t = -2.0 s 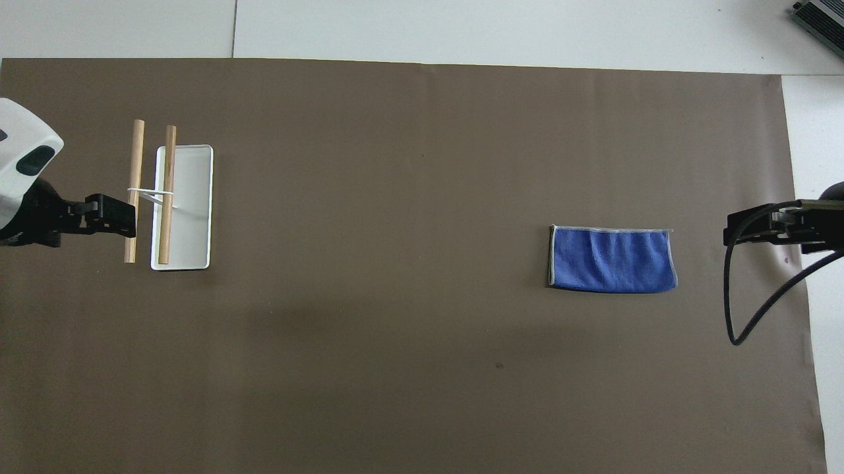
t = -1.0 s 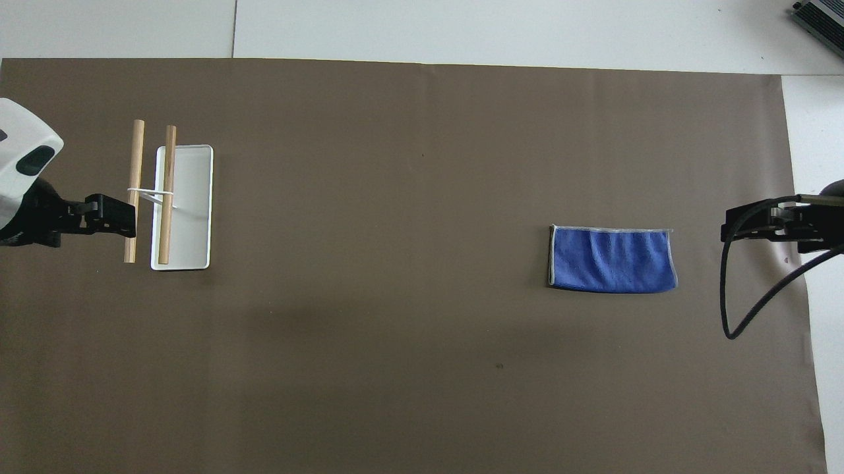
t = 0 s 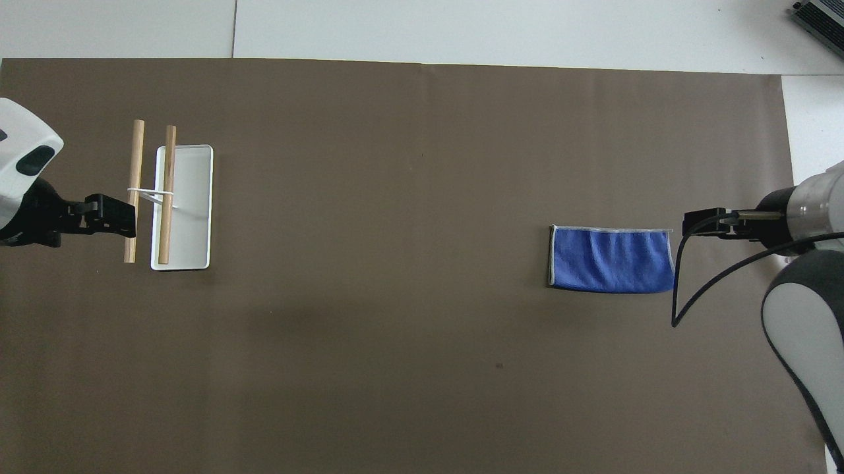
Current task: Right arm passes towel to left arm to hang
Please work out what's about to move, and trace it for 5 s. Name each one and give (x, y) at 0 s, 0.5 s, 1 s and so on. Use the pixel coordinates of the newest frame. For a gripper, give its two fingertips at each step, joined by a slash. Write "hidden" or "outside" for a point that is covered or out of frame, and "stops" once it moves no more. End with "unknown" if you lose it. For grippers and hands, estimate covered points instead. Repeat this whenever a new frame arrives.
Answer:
blue towel: (612, 259) (612, 259) (612, 259) (612, 259) (612, 259) (610, 254) (604, 238) (591, 205) (518, 171) (412, 162) (338, 161)
robot's left gripper: (125, 227)/(54, 237) (125, 227)/(54, 237) (125, 227)/(54, 237) (125, 227)/(54, 237) (125, 227)/(54, 237) (125, 227)/(54, 237) (125, 227)/(54, 237) (125, 227)/(54, 237) (125, 227)/(54, 237) (130, 223)/(60, 238) (163, 213)/(115, 253)
robot's right gripper: (750, 234)/(688, 229) (701, 242)/(647, 241) (662, 247)/(615, 248) (649, 254)/(605, 254) (645, 255)/(602, 256) (628, 251)/(615, 252) (622, 224)/(620, 224) (574, 175)/(572, 175) (485, 153)/(483, 151) (398, 153)/(397, 150) (355, 145)/(356, 143)

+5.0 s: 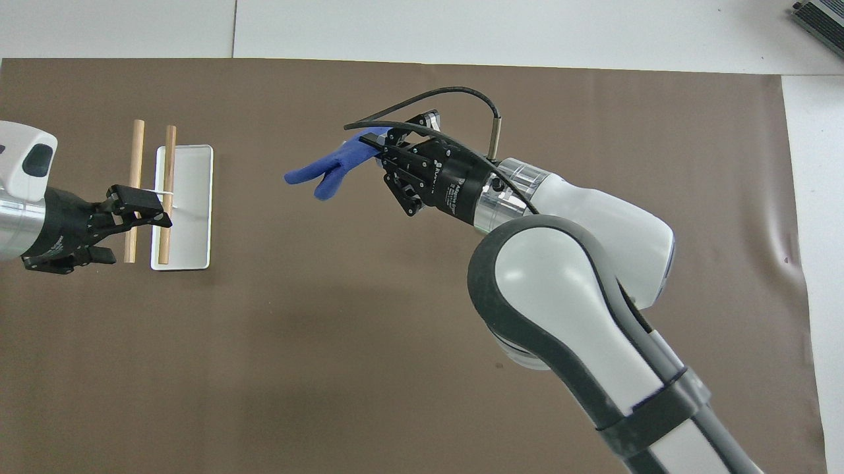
blue towel: (340, 161) (316, 170) (293, 187) (291, 187) (292, 186) (297, 183) (299, 183) (302, 186) (300, 210) (270, 207) (207, 199)
robot's left gripper: (162, 217)/(111, 253) (176, 181)/(156, 241) (224, 169)/(220, 231) (239, 156)/(241, 218) (255, 157)/(257, 210) (271, 177)/(271, 195) (271, 186)/(271, 187) (270, 184)/(270, 186) (266, 180)/(266, 181) (237, 172)/(236, 173) (178, 163)/(178, 164)
robot's right gripper: (359, 143)/(360, 140) (333, 156)/(334, 153) (313, 171)/(314, 168) (313, 171)/(314, 168) (314, 170)/(314, 167) (318, 166)/(319, 163) (321, 166)/(321, 160) (324, 167)/(327, 151) (364, 171)/(368, 121) (467, 133)/(451, 92) (521, 117)/(482, 100)

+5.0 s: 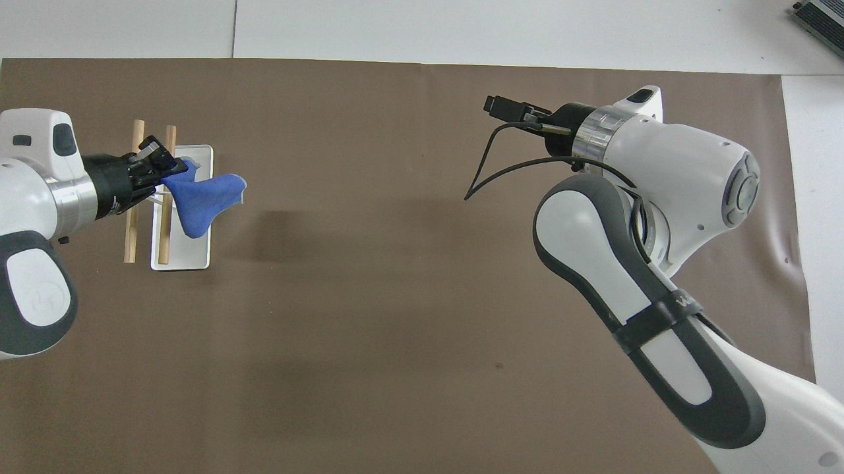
blue towel: (202, 199) (205, 210) (181, 203) (169, 196) (156, 188) (145, 181) (145, 181) (148, 185) stops
robot's left gripper: (178, 163)/(177, 164) (165, 161)/(164, 162) (146, 162)/(145, 163) (119, 155)/(118, 156) (96, 152)/(96, 153) (78, 133)/(78, 134) (75, 137)/(74, 138) (80, 143)/(80, 145) (70, 153)/(69, 154) (74, 150)/(66, 166) (59, 147)/(38, 191)
robot's right gripper: (528, 118)/(487, 104) (636, 136)/(583, 145) (752, 170)/(686, 179) (820, 216)/(749, 208) (813, 228)/(741, 221) stops

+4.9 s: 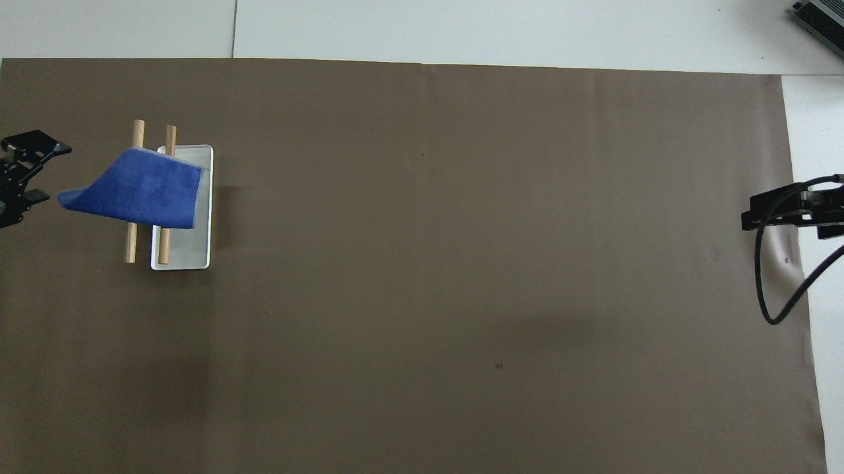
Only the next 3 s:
robot's left gripper: (57, 145)/(37, 189) (71, 165)/(39, 204) (102, 165)/(67, 200) (93, 171)/(46, 200) (58, 169)/outside (72, 181)/(16, 194) (79, 188)/(19, 198)

